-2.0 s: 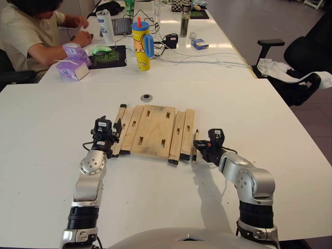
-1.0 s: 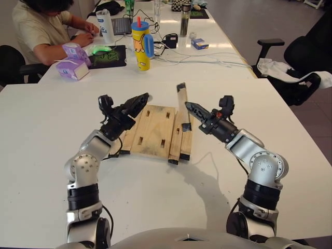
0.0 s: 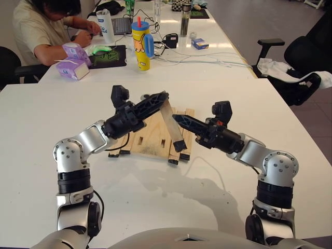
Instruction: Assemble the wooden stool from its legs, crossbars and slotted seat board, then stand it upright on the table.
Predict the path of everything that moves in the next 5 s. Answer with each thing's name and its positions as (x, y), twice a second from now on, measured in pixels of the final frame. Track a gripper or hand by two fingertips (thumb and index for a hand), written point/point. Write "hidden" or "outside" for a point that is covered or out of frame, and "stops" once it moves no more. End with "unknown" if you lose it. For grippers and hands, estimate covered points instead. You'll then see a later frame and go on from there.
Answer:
short wooden crossbar: (172, 123) (165, 115) (139, 110) (122, 110) (125, 111) (129, 109) (131, 106) (130, 106) (130, 105) (130, 105) (110, 113)
slotted wooden leg: (132, 129) (132, 129) (132, 129) (130, 129) (130, 129) (132, 126) (133, 122) (133, 122) (132, 122) (132, 121) (128, 121)
left gripper: (164, 92)/(169, 94) (153, 87)/(157, 88) (126, 89)/(130, 90) (110, 94)/(114, 95) (119, 98)/(124, 98) (121, 95)/(129, 96) (115, 90)/(128, 92) (108, 79)/(125, 80) (101, 68)/(121, 68) (98, 35)/(125, 34) (117, 88)/(136, 88)
right gripper: (173, 115)/(174, 117) (174, 115)/(175, 116) (188, 117)/(189, 119) (192, 119)/(193, 121) (187, 118)/(188, 121) (184, 119)/(185, 122) (182, 120)/(183, 123) (179, 121)/(181, 124) (177, 121)/(178, 124) (174, 122)/(176, 125) (171, 123)/(172, 127)
human hand on the left: (88, 33)/(91, 36) (88, 33)/(92, 35) (88, 32)/(92, 33) (88, 31)/(93, 32) (89, 32)/(93, 33) (90, 32)/(94, 34) (89, 32)/(93, 34) (83, 33)/(87, 36) (77, 35)/(81, 38) stops

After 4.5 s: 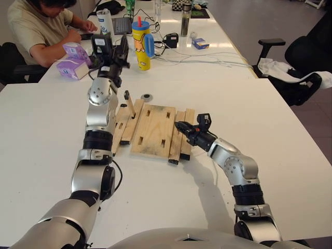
short wooden crossbar: (130, 105) (110, 113) (109, 114) (109, 115) (109, 114) (104, 109) (99, 101) (111, 45) (134, 113) stops
slotted wooden leg: (132, 121) (128, 121) (127, 121) (127, 121) (127, 120) (128, 113) (126, 103) (131, 52) (149, 122) (149, 120) (150, 119)
slotted wooden leg: (118, 132) (117, 131) (116, 131) (115, 131) (114, 131) (105, 132) (96, 132) stops
short wooden crossbar: (118, 116) hidden (111, 116) (111, 116) (111, 116) (107, 116) (104, 115) hidden (104, 115) stops
left gripper: (98, 35)/(125, 34) (117, 88)/(136, 88) (100, 109)/(116, 109) (117, 130)/(130, 131) (120, 129)/(127, 130) (125, 113)/(132, 115) (124, 101)/(132, 103) (119, 57)/(135, 58) (136, 134)/(144, 137) (136, 130)/(145, 133) (136, 126)/(147, 129)
right gripper: (174, 122)/(176, 125) (171, 123)/(172, 127) (174, 127)/(175, 130) (172, 130)/(173, 133) (174, 128)/(175, 130) (179, 109)/(180, 112) (180, 102)/(181, 104) (177, 106)/(179, 108) (182, 108)/(183, 111) (178, 113)/(179, 116) (174, 118)/(176, 121)

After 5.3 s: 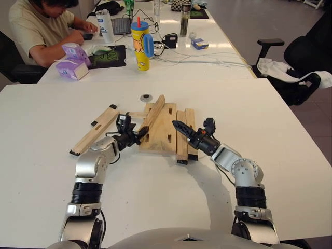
short wooden crossbar: (132, 115) (134, 115) (136, 105) (155, 84) (170, 78) (173, 78) (175, 74) (175, 81) (174, 90) (168, 101) (162, 106)
slotted wooden leg: (150, 118) (150, 116) (150, 110) (170, 98) (185, 96) (187, 98) (188, 97) (192, 99) (194, 103) (191, 109) (188, 111)
left gripper: (136, 124)/(148, 127) (140, 124)/(151, 127) (141, 120)/(149, 122) (154, 109)/(160, 114) (165, 107)/(171, 114) (166, 107)/(172, 115) (164, 104)/(172, 114) (158, 128)/(165, 138) (154, 142)/(160, 153) stops
right gripper: (172, 121)/(174, 123) (171, 120)/(173, 122) (173, 115)/(175, 118) (190, 92)/(185, 103) (196, 79)/(191, 94) (196, 80)/(193, 94) (198, 81)/(196, 94) (196, 88)/(197, 92) (194, 97)/(196, 93) (188, 106)/(190, 99) (183, 110)/(185, 102)
human hand on the right: (89, 31)/(94, 33) (88, 31)/(93, 34) (88, 31)/(93, 35) (89, 30)/(96, 33) (87, 28)/(93, 30) (86, 28)/(90, 31) (86, 30)/(90, 33) (82, 30)/(85, 33) (79, 31)/(83, 34) stops

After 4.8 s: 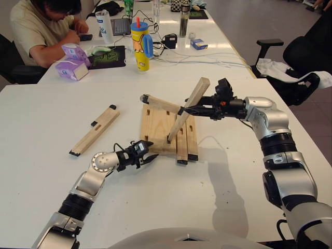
slotted wooden seat board: (158, 129) (158, 129) (158, 129) (158, 127) (156, 124) stops
short wooden crossbar: (162, 105) (162, 109) (155, 113) (154, 118) stops
slotted wooden leg: (188, 110) (187, 114) (182, 112) (179, 115) (178, 112) stops
slotted wooden leg: (182, 137) (182, 137) (182, 137) (182, 137) (182, 137) (180, 137) (180, 137) (180, 137) (181, 135) (184, 126) (195, 85)
right gripper: (183, 109)/(185, 100) (183, 113)/(184, 104) (176, 115)/(176, 104) (173, 122)/(174, 108) (196, 122)/(200, 111) (181, 133)/(191, 130) (175, 143)/(187, 140) (175, 148)/(187, 144) (178, 146)/(188, 144) (182, 137)/(191, 135) (189, 101)/(200, 101)

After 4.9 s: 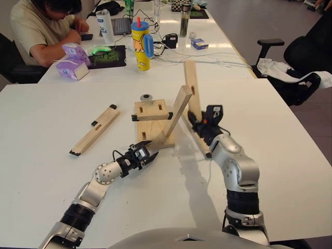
short wooden crossbar: (152, 117) (152, 117) (152, 117) (152, 117) (152, 117) (152, 117) (157, 114) (161, 111) (162, 112) stops
slotted wooden leg: (177, 113) (177, 113) (177, 113) (177, 113) (177, 113) (177, 113) (181, 108) (183, 104) (184, 105) (186, 107) (185, 107)
slotted wooden leg: (194, 97) (199, 36) (186, 74) (173, 111) (142, 127) (98, 115) (105, 115) (122, 116) (132, 113) (139, 114) (138, 114)
left gripper: (152, 141)/(159, 152) (158, 144)/(165, 155) (157, 131)/(161, 140) (156, 118)/(156, 125) (132, 108)/(131, 114) (89, 104)/(91, 109) (100, 104)/(102, 110) (118, 106)/(122, 114) (130, 101)/(134, 111) (139, 101)/(143, 112) (137, 103)/(142, 113)
right gripper: (188, 111)/(200, 111) (193, 60)/(202, 61) (193, 99)/(199, 95) (193, 139)/(196, 129) (184, 158)/(187, 147) (159, 145)/(167, 140) (154, 138)/(164, 133) (155, 136)/(167, 130) (155, 137)/(166, 131) (153, 140)/(164, 134) (152, 141)/(162, 134)
human hand on the left: (77, 34)/(81, 38) (77, 34)/(81, 38) (77, 34)/(81, 38) (77, 34)/(82, 38) (77, 34)/(82, 38) (78, 34)/(83, 38) (79, 34)/(83, 38) (77, 35)/(82, 39) (79, 36)/(84, 40) (85, 41)/(89, 45) (84, 42)/(88, 46)
human hand on the right: (80, 30)/(84, 33) (79, 31)/(84, 34) (81, 30)/(85, 34) (83, 30)/(87, 34) (83, 30)/(87, 33) (84, 29)/(88, 31) (84, 29)/(88, 32) (82, 31)/(86, 34) (84, 32)/(89, 35) (89, 37)/(93, 40) (88, 39)/(92, 43)

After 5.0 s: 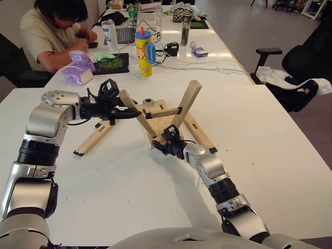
slotted wooden leg: (185, 107) (184, 107) (186, 107) (188, 107) (191, 106) (191, 105) (190, 105) (189, 104) (193, 105) (190, 106) (189, 105)
slotted wooden leg: (138, 114) (136, 114) (141, 115) (145, 115) stops
left gripper: (137, 103)/(142, 113) (136, 104)/(140, 115) (142, 104)/(147, 115) (146, 104)/(152, 114) (149, 103)/(154, 114) (149, 103)/(153, 114) (146, 107)/(151, 118) (139, 109)/(144, 123) (105, 51)/(114, 57) (135, 55)/(144, 60) (151, 57)/(162, 61)
right gripper: (152, 141)/(162, 134) (151, 140)/(161, 134) (151, 140)/(162, 134) (155, 132)/(164, 127) (155, 108)/(161, 107) (166, 117)/(170, 118) (169, 128)/(172, 131) (164, 133)/(167, 137) (165, 131)/(168, 137) (163, 132)/(166, 137) (162, 131)/(165, 137)
human hand on the left: (84, 42)/(88, 46) (83, 42)/(87, 47) (84, 42)/(89, 46) (86, 41)/(91, 46) (88, 39)/(93, 44) (86, 40)/(90, 44) (82, 38)/(86, 43) (78, 36)/(82, 40) (83, 35)/(88, 40) (83, 40)/(87, 45) (81, 41)/(85, 45)
human hand on the right: (88, 39)/(92, 43) (87, 38)/(90, 42) (88, 38)/(92, 42) (91, 37)/(95, 41) (93, 35)/(97, 38) (90, 35)/(94, 39) (87, 35)/(91, 38) (83, 33)/(87, 36) (88, 31)/(92, 34) (86, 36)/(91, 39) (85, 36)/(89, 40)

